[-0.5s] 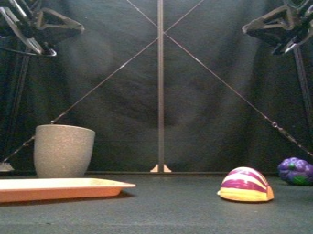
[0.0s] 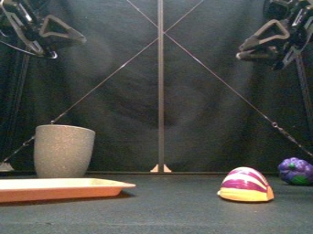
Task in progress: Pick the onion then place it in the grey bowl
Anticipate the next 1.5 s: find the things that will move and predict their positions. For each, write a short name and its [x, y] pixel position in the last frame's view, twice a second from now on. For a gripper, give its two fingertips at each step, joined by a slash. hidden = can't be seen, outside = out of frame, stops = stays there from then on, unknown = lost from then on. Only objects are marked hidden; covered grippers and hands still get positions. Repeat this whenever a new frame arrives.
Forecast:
left gripper: [86, 40]/[85, 41] [86, 41]/[85, 43] [86, 43]/[85, 45] [85, 46]/[84, 48]
right gripper: [240, 48]/[237, 56] [245, 67]/[234, 91] [261, 116]/[231, 131] [259, 170]/[222, 168]

